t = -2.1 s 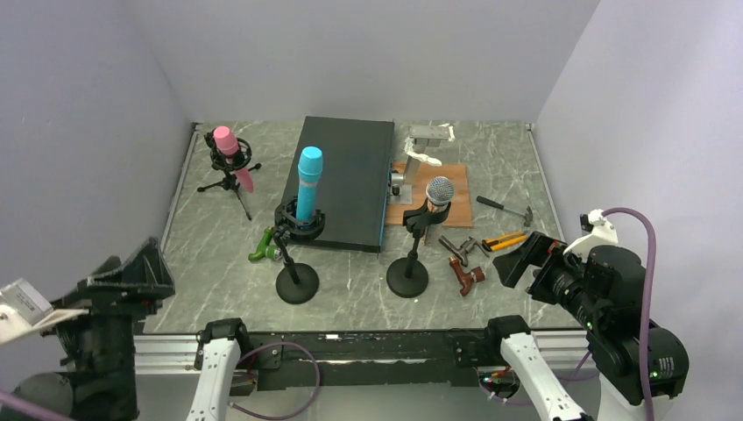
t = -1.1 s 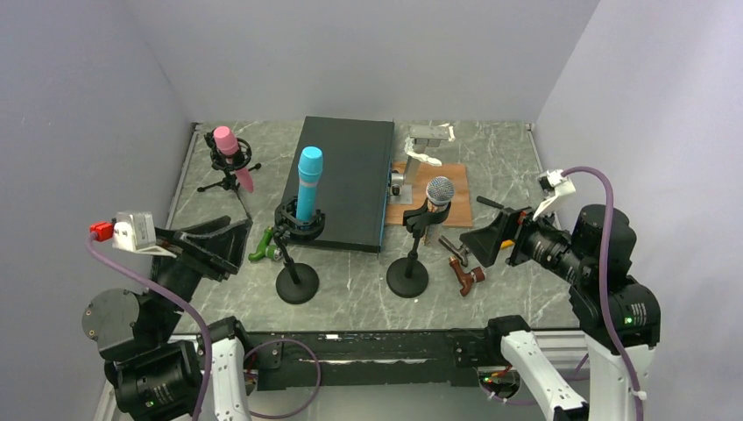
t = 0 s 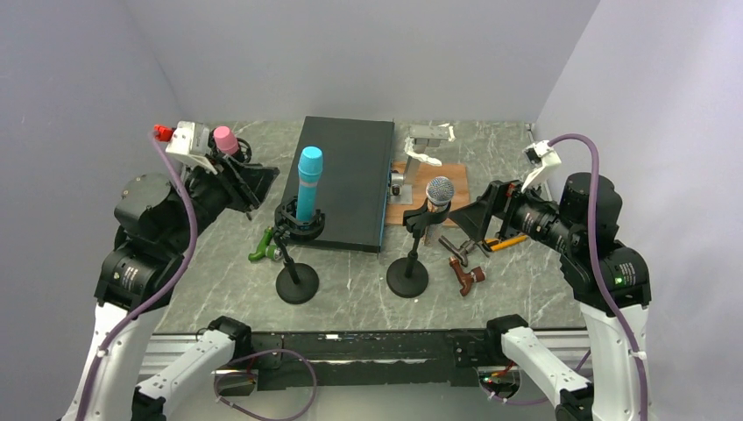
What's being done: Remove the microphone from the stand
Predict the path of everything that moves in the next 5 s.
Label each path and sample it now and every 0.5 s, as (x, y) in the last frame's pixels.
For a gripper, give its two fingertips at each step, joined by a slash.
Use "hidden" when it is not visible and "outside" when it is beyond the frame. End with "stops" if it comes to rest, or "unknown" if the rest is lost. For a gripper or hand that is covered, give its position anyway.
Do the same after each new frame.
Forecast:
black round-base stand with clip: (413, 254) (413, 254) (413, 254) (413, 254) (413, 254) (413, 254) (414, 253) (414, 250) (420, 249) (436, 245) (432, 244)
robot's left gripper: (263, 166)/(277, 168) (319, 199)/(330, 211) (390, 215)/(404, 227) (401, 216)/(419, 231) (403, 214)/(431, 239) (406, 208)/(435, 234) (422, 212)/(432, 221) stops
robot's right gripper: (450, 211)/(480, 203) (450, 212)/(480, 200) (438, 202)/(466, 189) (421, 199)/(453, 184) (417, 202)/(449, 187) (416, 202)/(445, 188) (421, 199)/(445, 188) (427, 200)/(445, 192) (429, 187)/(448, 181) (431, 163)/(453, 160) (433, 164)/(453, 160)

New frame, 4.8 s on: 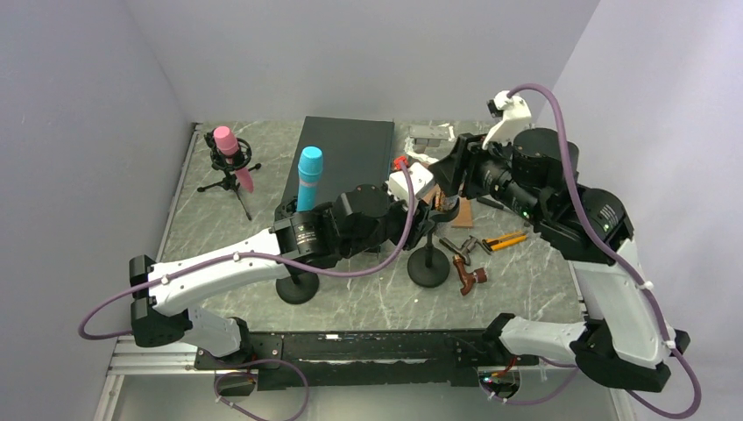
black round-base stand with clip: (432, 244) (432, 243) (425, 250) (420, 251) (421, 250) (421, 248) (426, 246) (430, 248) (422, 252) stops
robot's left gripper: (419, 211)/(432, 223) (416, 210)/(430, 223) (410, 216)/(423, 229) (404, 222)/(423, 242) (409, 222)/(429, 245) (419, 222)/(424, 228) (416, 218)/(427, 230) (420, 218)/(432, 231) (409, 222)/(425, 241) (408, 220)/(427, 243) (421, 225)/(427, 232)
robot's right gripper: (434, 165)/(454, 161) (431, 162)/(450, 157) (428, 174)/(446, 169) (435, 176)/(453, 171) (436, 175)/(455, 170) (435, 173)/(454, 168) (437, 158)/(458, 153) (465, 147)/(486, 143) (451, 152)/(471, 147) stops

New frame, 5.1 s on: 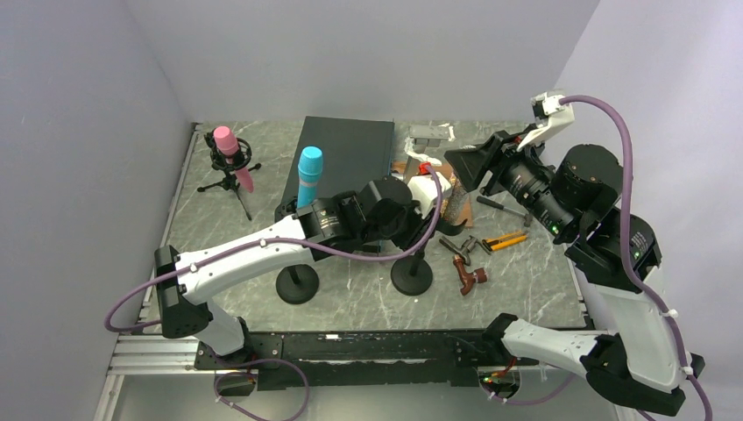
glittery microphone with silver head: (457, 186) (474, 167) (517, 163) (502, 203) (502, 202) hidden hidden (477, 170) stops
robot's left gripper: (420, 224)/(428, 233) (416, 222)/(427, 236) (411, 220)/(428, 240) (412, 203)/(432, 228) (392, 164)/(413, 203) (328, 142)/(359, 185) (309, 128)/(342, 168) (305, 123)/(340, 164) (314, 136)/(349, 173) (338, 165)/(366, 194) (328, 169)/(359, 190)
robot's right gripper: (450, 150)/(470, 145) (480, 109)/(502, 104) (505, 122)/(531, 121) (492, 160)/(516, 162) (492, 159)/(510, 162) (482, 126)/(498, 127) (477, 124)/(492, 123) (460, 141)/(476, 141) (458, 135)/(488, 140) (468, 163)/(502, 175) (456, 210)/(484, 217)

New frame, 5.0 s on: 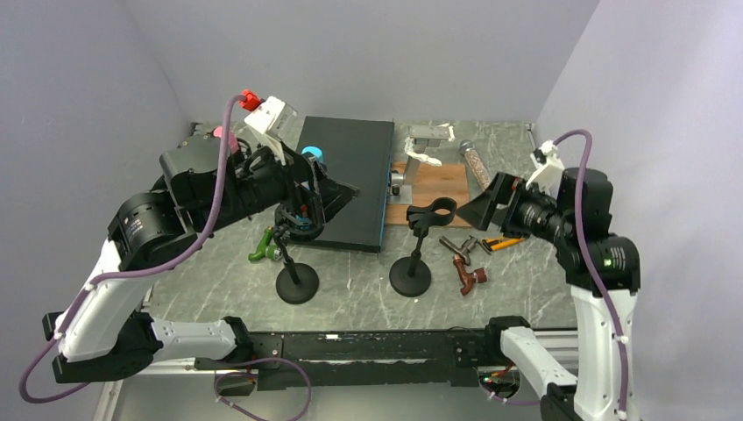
robot's left gripper: (328, 169)/(359, 190) (372, 184)/(399, 204) (401, 200)/(427, 213) (404, 216)/(420, 225) (403, 235)/(416, 242) (412, 200)/(438, 215) (375, 176)/(394, 204) (242, 178)/(279, 198) (238, 221)/(278, 231) (238, 242)/(275, 246) (243, 236)/(282, 241)
robot's right gripper: (458, 208)/(487, 215) (436, 212)/(453, 223) (434, 209)/(442, 216) (433, 217)/(439, 224) (431, 235)/(438, 242) (432, 226)/(452, 238) (436, 203)/(459, 213) (412, 182)/(440, 186) (320, 215)/(348, 203) (297, 189)/(334, 178) (291, 195)/(316, 185)

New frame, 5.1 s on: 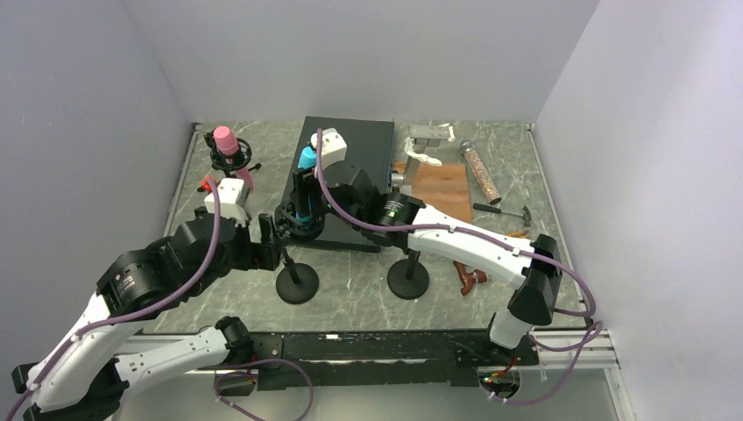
blue microphone: (306, 184) (304, 185) (310, 185) (332, 183) (333, 180) (330, 179) (322, 170) (336, 123) (428, 108) (476, 153) (470, 218)
black round-base stand with shock mount: (297, 251) (298, 250) (303, 249) (311, 243) (312, 243) (311, 244) (309, 246) (309, 251) stops
robot's left gripper: (244, 236)/(283, 242) (266, 234)/(301, 238) (272, 225)/(292, 223) (289, 224)/(309, 221) (284, 215)/(306, 210) (288, 212)/(301, 209) (290, 215)/(299, 213) (291, 229)/(298, 227) (288, 237)/(299, 234) (263, 225)/(293, 217) (258, 216)/(288, 211)
robot's right gripper: (292, 194)/(314, 185) (292, 195)/(304, 188) (297, 194)/(309, 187) (318, 186)/(330, 181) (320, 187)/(332, 182) (316, 186)/(328, 181) (309, 182)/(321, 176) (303, 117)/(317, 111) (404, 108)/(419, 105) (477, 146)/(494, 146) (464, 219)/(479, 220)

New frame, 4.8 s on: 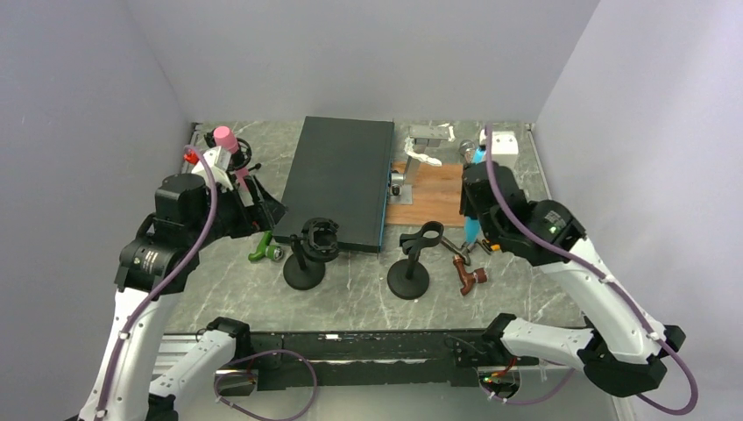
blue microphone: (475, 197) (458, 269) (444, 279) (433, 280) stops
robot's left gripper: (257, 215)/(287, 208) (255, 223)/(284, 218) (232, 226)/(260, 223) (240, 230)/(264, 227) (251, 201)/(277, 194) (250, 177)/(280, 168) (210, 183)/(247, 167) (187, 147)/(215, 122) (212, 137)/(246, 124) (209, 157)/(244, 146) (221, 147)/(237, 142)
robot's right gripper: (470, 191)/(485, 191) (451, 266)/(464, 267) (436, 269)/(448, 271) (429, 269)/(451, 270) (425, 244)/(456, 246) (429, 197)/(466, 198) (405, 195)/(436, 192) (389, 186)/(418, 182) (412, 185)/(445, 177) (429, 193)/(464, 183) (430, 197)/(464, 188)

